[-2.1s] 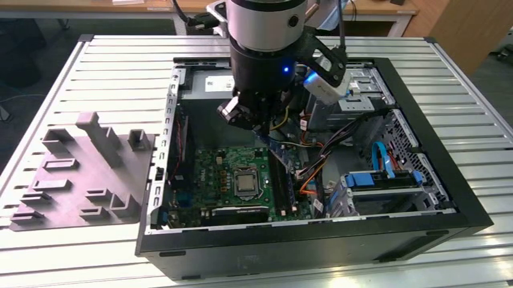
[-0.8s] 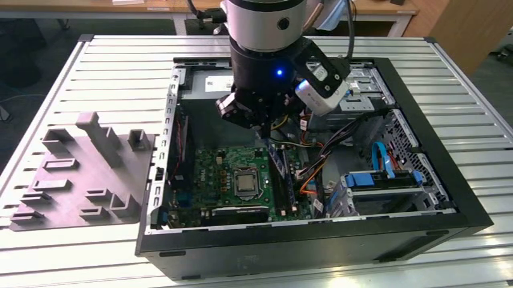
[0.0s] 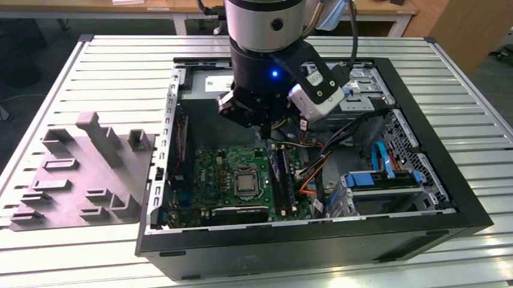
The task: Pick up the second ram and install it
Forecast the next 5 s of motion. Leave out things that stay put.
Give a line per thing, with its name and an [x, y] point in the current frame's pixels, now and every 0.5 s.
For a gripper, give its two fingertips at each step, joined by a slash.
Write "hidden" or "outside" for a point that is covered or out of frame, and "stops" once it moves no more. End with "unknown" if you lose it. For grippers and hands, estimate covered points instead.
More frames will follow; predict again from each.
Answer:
gripper: [268, 139]/[267, 139] [269, 140]/[268, 140] [269, 140]/[268, 140] [267, 140]/[266, 140] [267, 139]/[266, 139] [267, 138]/[266, 138] [268, 139]/[267, 139] [271, 141]/[270, 141] [272, 143]/[271, 143] [272, 145]/[271, 145] [274, 148]/[273, 148]

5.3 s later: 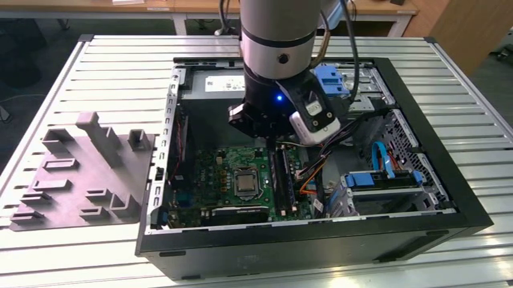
RAM stick: [275, 167] [275, 169] [275, 172] [275, 174] [275, 174] [276, 175] [278, 175] [281, 176] stops
gripper: [275, 149]/[274, 149] [275, 153]/[274, 153] [274, 154]/[274, 154] [274, 157]/[274, 157] [275, 159]/[274, 159] [275, 159]/[274, 159] [278, 159]/[277, 159] [282, 160]/[281, 160] [282, 162]/[282, 162] stops

